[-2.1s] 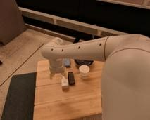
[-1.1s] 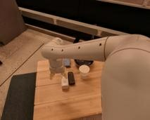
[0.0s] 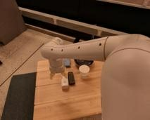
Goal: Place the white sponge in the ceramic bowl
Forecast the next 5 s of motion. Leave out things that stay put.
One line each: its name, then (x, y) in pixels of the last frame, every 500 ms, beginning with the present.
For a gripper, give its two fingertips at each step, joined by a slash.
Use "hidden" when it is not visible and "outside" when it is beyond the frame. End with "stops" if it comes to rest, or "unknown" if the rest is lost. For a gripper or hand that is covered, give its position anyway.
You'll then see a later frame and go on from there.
robot's right gripper: (52, 79)/(67, 77) (60, 64)/(74, 63) (62, 56)/(75, 54) (60, 59)/(74, 56) (59, 59)/(72, 55) (63, 55)/(75, 51) (65, 55)/(76, 51) (65, 55)/(76, 52) (63, 59)/(73, 56) (64, 59)/(74, 56) (61, 60)/(70, 56)

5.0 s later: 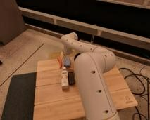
blue-gray sponge: (67, 62) (67, 62) (67, 62) (67, 62) (67, 62) (67, 61) (67, 59) (69, 52) (80, 50) (84, 56) (83, 59)
robot's right gripper: (61, 60)/(70, 56) (61, 60)/(69, 55) (61, 62)/(69, 57) (62, 63)/(71, 59) (64, 64)/(73, 60) (66, 62)/(69, 61) (66, 57)/(67, 57) (70, 50)/(71, 50) (81, 49)/(82, 49) (85, 55)/(87, 54) (81, 57)/(86, 56)

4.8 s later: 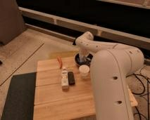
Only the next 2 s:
robot's right gripper: (81, 57)/(86, 56) (81, 57)/(86, 56) (82, 57)/(86, 56) (79, 58)/(89, 55) (77, 58)/(90, 55)

